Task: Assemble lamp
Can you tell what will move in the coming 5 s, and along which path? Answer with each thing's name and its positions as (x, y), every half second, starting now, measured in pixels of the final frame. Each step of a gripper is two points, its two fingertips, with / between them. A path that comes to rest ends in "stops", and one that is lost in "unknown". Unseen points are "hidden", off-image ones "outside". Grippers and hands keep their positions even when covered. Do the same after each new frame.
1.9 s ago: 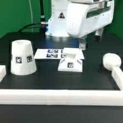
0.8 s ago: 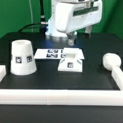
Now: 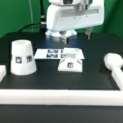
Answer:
white lamp base: (70, 61) (70, 61) (70, 61) (70, 61) (70, 61) (71, 61) (71, 61) (72, 64) (77, 74) (89, 81) (96, 82)
gripper: (67, 43)/(84, 40) (67, 43)/(86, 41) (60, 42)/(80, 42) (62, 46)/(82, 46) (61, 51)/(81, 52) (62, 53)/(81, 53) (64, 53)/(79, 53) (64, 56)/(80, 55) (68, 65)/(86, 64) (79, 72)/(99, 71) (91, 75)/(111, 73)

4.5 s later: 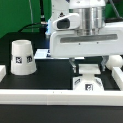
white lamp base: (89, 81) (96, 82) (102, 83) (108, 84) stops
gripper: (79, 72)/(99, 71) (91, 75)/(111, 73) (98, 75)/(118, 74) (95, 76)/(121, 74) (101, 56)/outside (115, 50)/outside (110, 51)/outside (107, 54)/outside (104, 54)/outside (102, 55)/outside (105, 57)/outside

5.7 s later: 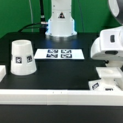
white lamp bulb: (114, 62) (114, 62) (112, 61) (113, 61) (113, 61) (113, 61) (113, 58) (111, 43) (108, 46) (106, 44) (105, 42)
gripper: (108, 62)/outside (105, 63)/outside (103, 64)/(122, 64) (101, 64)/(121, 64) (103, 64)/(122, 65) (104, 65)/(120, 66) (105, 63)/(121, 63) (101, 49)/(118, 46) (99, 52)/(117, 48) (97, 47)/(116, 43) (95, 41)/(116, 39)

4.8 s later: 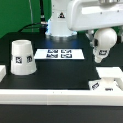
white lamp bulb: (105, 43) (105, 40) (105, 36) (107, 36) (109, 40) (111, 44) (112, 47) (113, 50) (113, 52) (112, 53) (111, 54)
gripper: (97, 47)/(116, 44) (96, 36)/(117, 34) (96, 33)/(118, 32) (97, 31)/(119, 30) (107, 40)/outside (106, 40)/outside (103, 45)/outside (105, 47)/outside (105, 51)/outside (103, 52)/outside (102, 50)/outside

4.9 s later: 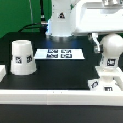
gripper: (102, 52)/outside (103, 36)/outside (103, 35)/outside (98, 42)/(122, 38) (97, 47)/(121, 42) (98, 47)/(121, 42) (100, 46)/(119, 43) (101, 45)/outside (103, 45)/outside (105, 44)/outside (103, 45)/outside

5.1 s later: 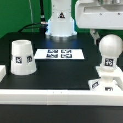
white lamp base: (107, 83) (107, 83) (107, 83) (107, 83) (107, 83) (107, 83) (107, 83) (107, 82) (107, 81) (107, 81) (106, 80)
gripper: (101, 45)/outside (99, 47)/outside (99, 46)/outside (101, 48)/(121, 43) (112, 51)/(115, 45) (116, 54)/(109, 47) (115, 53)/(108, 48) (112, 53)/(110, 48) (105, 52)/(117, 47) (100, 51)/(119, 49) (98, 50)/(120, 50)

